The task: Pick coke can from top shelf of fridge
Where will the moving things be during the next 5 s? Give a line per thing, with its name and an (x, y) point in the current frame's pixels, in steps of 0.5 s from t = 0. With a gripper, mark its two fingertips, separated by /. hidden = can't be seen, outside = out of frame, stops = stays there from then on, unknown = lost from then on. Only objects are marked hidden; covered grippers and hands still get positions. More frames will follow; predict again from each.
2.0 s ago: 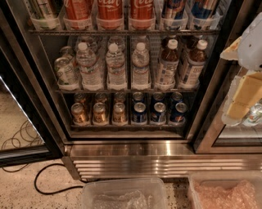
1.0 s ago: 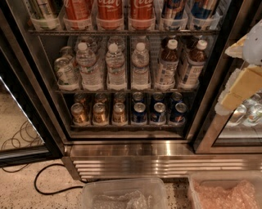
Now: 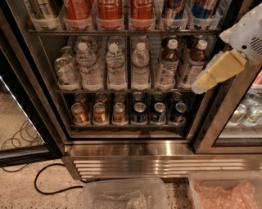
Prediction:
robot gripper with yellow fingers: (195, 90)/(221, 36) (177, 83)/(208, 34) (157, 75)/(196, 35) (138, 63)/(179, 26) (123, 53)/(166, 20) (121, 52)/(164, 19) (112, 51)/(156, 20) (115, 43)/(158, 18) (127, 37)/(169, 16) (123, 28)/(165, 12) (109, 18)/(154, 6)

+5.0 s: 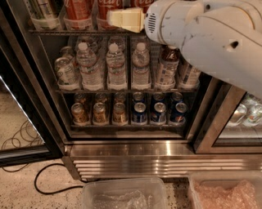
robot gripper with yellow fingers: (109, 18)/(154, 6) (97, 16)/(142, 5) (93, 16)/(138, 5) (93, 17)/(138, 6) (101, 22)/(145, 10) (112, 23)/(155, 11) (123, 17)/(165, 8) (123, 12)/(164, 6) (122, 11)/(163, 5) (120, 14)/(161, 7) (119, 15)/(160, 8)

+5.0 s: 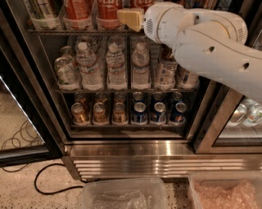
red Coca-Cola can: (142, 11) (142, 11) (142, 11) (142, 11) (142, 10) (142, 9) (142, 8) (141, 8) (140, 7) (138, 6) (136, 2)
robot gripper with yellow fingers: (119, 15)/(160, 8) (122, 12)/(162, 7) (122, 10)/(162, 5) (122, 9)/(161, 5) (125, 7)/(157, 5) (128, 6)/(154, 4) (128, 6)/(153, 4) (127, 6)/(152, 4) (126, 5)/(151, 3) (124, 4)/(150, 2) (122, 0)/(148, 0)

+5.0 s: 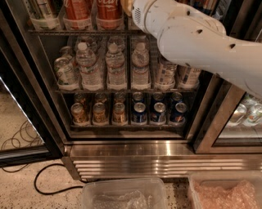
red Coca-Cola can: (136, 2) (137, 3) (138, 3) (138, 1) (139, 0) (141, 1) (144, 2) (140, 9) (142, 22) (144, 27) (139, 30)
robot gripper with yellow fingers: (122, 0)/(148, 0) (122, 1)/(149, 0) (122, 1)/(149, 0) (123, 0)/(150, 0) (123, 0)/(151, 0) (125, 0)/(153, 0) (129, 1)/(158, 0) (124, 9)/(154, 4) (122, 24)/(156, 16) (125, 33)/(161, 22) (121, 39)/(156, 27)

